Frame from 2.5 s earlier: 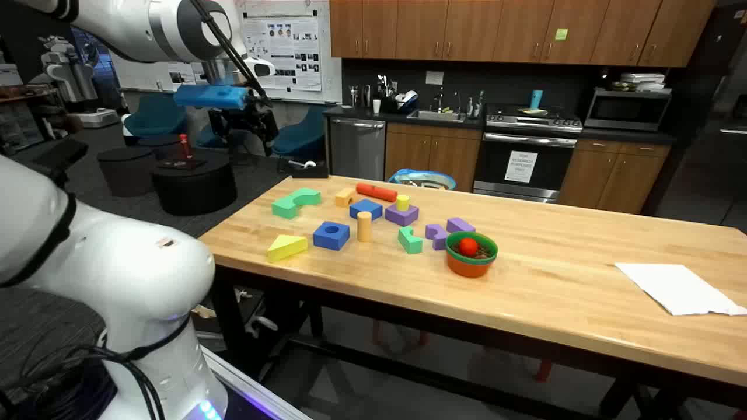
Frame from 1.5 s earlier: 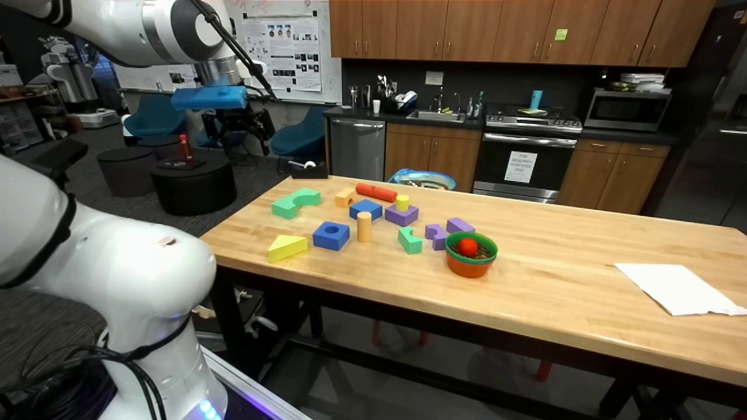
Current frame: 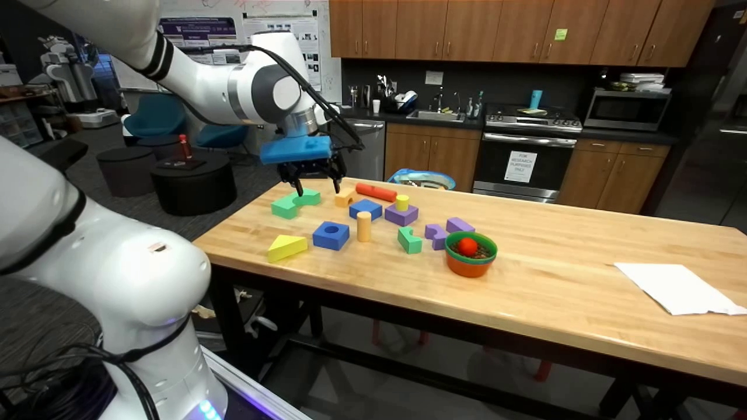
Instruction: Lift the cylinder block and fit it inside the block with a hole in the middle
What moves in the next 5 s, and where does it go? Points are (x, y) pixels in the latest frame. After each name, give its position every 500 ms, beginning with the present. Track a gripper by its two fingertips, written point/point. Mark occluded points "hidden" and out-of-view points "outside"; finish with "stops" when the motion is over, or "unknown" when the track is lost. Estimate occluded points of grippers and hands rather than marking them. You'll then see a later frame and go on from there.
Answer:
orange cylinder block: (364, 226) (364, 226) (364, 226) (364, 226) (364, 226) (364, 226) (364, 226) (364, 226) (365, 223) (363, 215) (351, 209)
gripper: (337, 192)/(304, 195) (342, 203)/(311, 205) (341, 199)/(310, 203) (355, 195)/(325, 197) (373, 203)/(343, 204) (379, 212)/(350, 211) (380, 218)/(350, 216) (378, 222)/(355, 220) (373, 224)/(360, 223) (372, 221)/(359, 220) (360, 200)/(346, 201)

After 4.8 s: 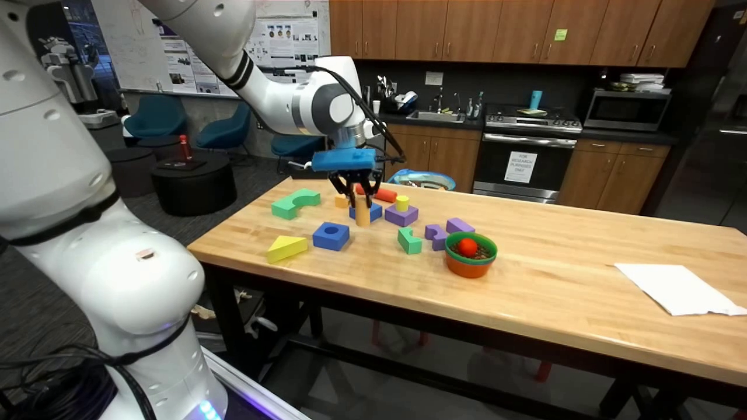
orange cylinder block: (362, 210) (335, 207) (321, 211) (323, 214) (325, 217) (327, 218) stops
gripper: (369, 206)/(355, 206) (342, 201)/(327, 203) (328, 204)/(314, 207) (332, 207)/(317, 210) (334, 212)/(319, 215) (334, 213)/(320, 215) stops

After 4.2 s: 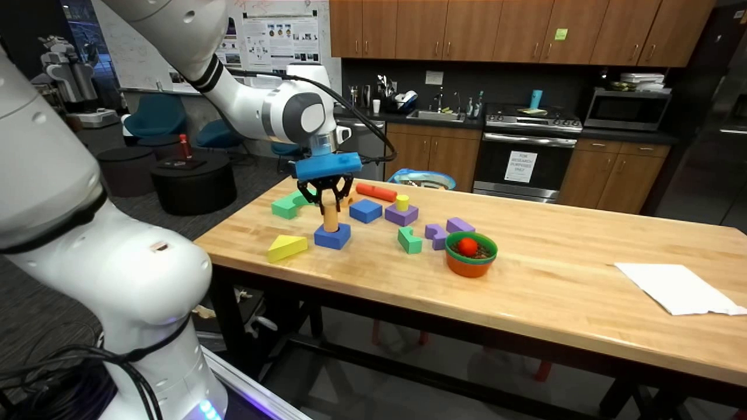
orange cylinder block: (330, 217) (331, 217) (332, 217) (335, 216) (338, 216) (344, 217) (350, 218) stops
blue block with a hole: (333, 236) (333, 236) (334, 236) (336, 235) (338, 234) (343, 233) (349, 232) stops
gripper: (338, 211)/(324, 214) (339, 211)/(325, 214) (340, 211)/(326, 214) (340, 213)/(327, 215) (346, 218)/(333, 220) (352, 217)/(338, 219) (359, 218)/(346, 219) (361, 218)/(348, 219) (369, 220)/(343, 223) (371, 211)/(341, 214) (369, 185)/(337, 190)

